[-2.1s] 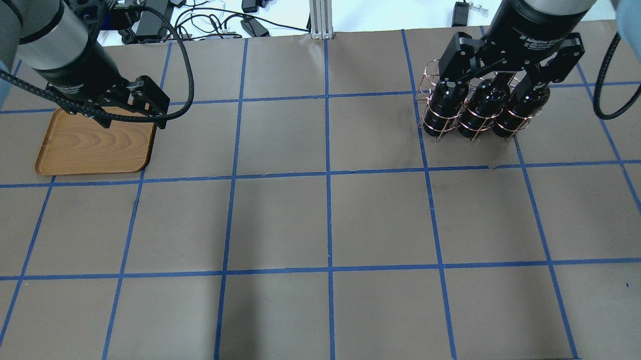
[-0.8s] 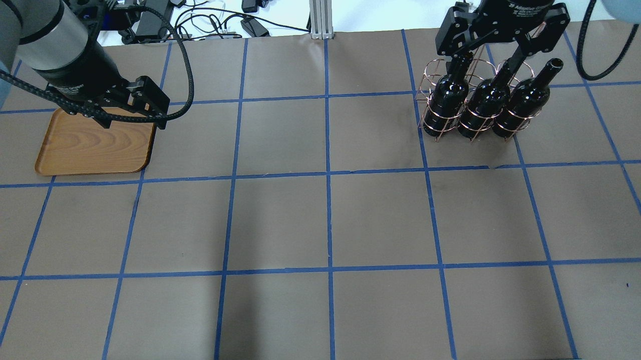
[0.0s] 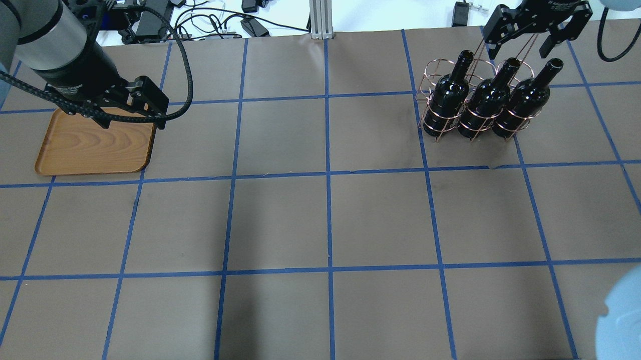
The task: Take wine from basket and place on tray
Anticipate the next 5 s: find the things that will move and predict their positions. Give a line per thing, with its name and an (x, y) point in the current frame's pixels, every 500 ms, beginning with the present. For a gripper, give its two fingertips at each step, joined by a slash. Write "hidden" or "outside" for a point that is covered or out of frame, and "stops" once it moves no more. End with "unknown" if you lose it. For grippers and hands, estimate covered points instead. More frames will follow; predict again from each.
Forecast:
dark wine bottle: (487, 102) (487, 102) (487, 102) (487, 102) (491, 98) (503, 87) (503, 90) (458, 127) (395, 170) (339, 208) (307, 228)
robot's left gripper: (110, 124)/(161, 124) (110, 124)/(162, 124) (110, 124)/(161, 125) (111, 124)/(162, 125) (112, 124)/(163, 125) (112, 123)/(163, 124) (112, 123)/(163, 124) (109, 123)/(160, 123) (89, 122)/(140, 124) (58, 125)/(105, 130) (37, 128)/(83, 133)
robot's right gripper: (496, 53)/(544, 52) (491, 59)/(536, 58) (489, 66)/(530, 66) (497, 69)/(517, 69) (502, 61)/(518, 61) (519, 41)/(537, 41) (529, 42)/(550, 42) (475, 86)/(495, 87) (379, 142)/(397, 146) (317, 192)/(333, 197) (297, 204)/(313, 209)

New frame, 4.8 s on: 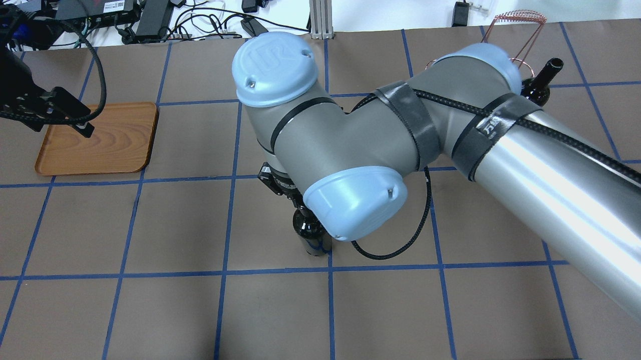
dark wine bottle: (311, 228) (303, 229) (295, 229) (289, 230) (291, 236) (292, 240) hidden (292, 240) stops
robot's left gripper: (43, 127)/(89, 132) (36, 128)/(83, 133) (39, 128)/(86, 133) (37, 129)/(86, 130) (38, 128)/(88, 129) (45, 127)/(95, 128) (48, 128)/(97, 129) (51, 130)/(99, 131) (69, 126)/(118, 126) (116, 124)/(167, 126) (200, 148)/(254, 150)
robot's right gripper: (302, 201)/(318, 206) (294, 207)/(311, 212) (289, 210)/(305, 216) (280, 205)/(296, 212) (279, 212)/(295, 218) (279, 216)/(295, 222) (274, 215)/(299, 225) (262, 205)/(309, 222) (286, 182)/(339, 190) (384, 141)/(444, 141) (467, 119)/(530, 113)

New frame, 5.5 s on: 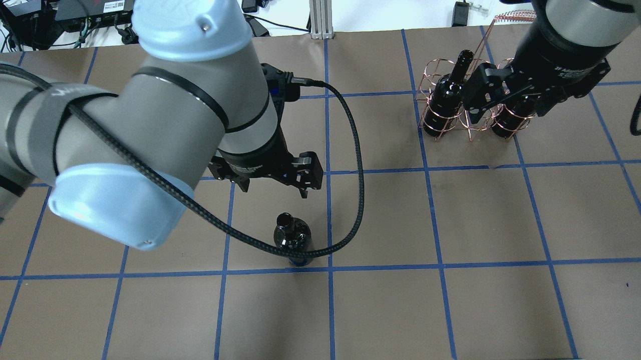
dark wine bottle: (292, 240) (292, 240) (292, 240) (292, 240) (293, 236) (263, 194) (212, 142) (138, 111) (90, 105) (76, 110) (75, 112)
robot's left gripper: (248, 185)/(301, 191) (262, 215)/(310, 222) (264, 223)/(308, 229) (269, 226)/(303, 231) (278, 225)/(295, 227) (260, 190)/(277, 192) (184, 122)/(202, 123) (98, 85)/(115, 85) (40, 76)/(55, 76) (25, 84)/(40, 85) (29, 87)/(42, 88)
robot's right gripper: (473, 118)/(534, 112) (461, 103)/(517, 98) (462, 74)/(518, 69) (465, 74)/(522, 68) (463, 85)/(521, 78) (464, 98)/(524, 94) stops

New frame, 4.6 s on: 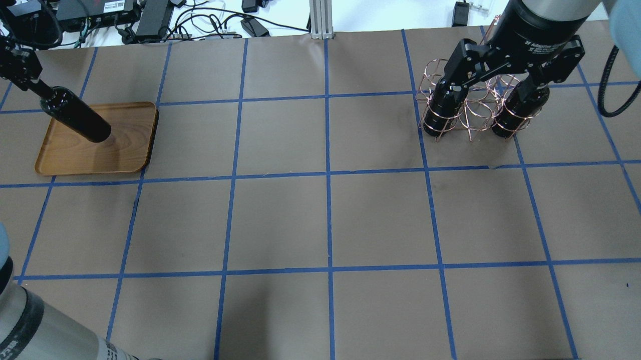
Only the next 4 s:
robot's left gripper: (25, 86)/(39, 86) (30, 88)/(43, 88) (33, 89)/(46, 90) (19, 88)/(48, 90) outside/(34, 82) (18, 81)/(71, 74) (88, 88)/(143, 81) (121, 97)/(178, 94) (124, 104)/(181, 101)

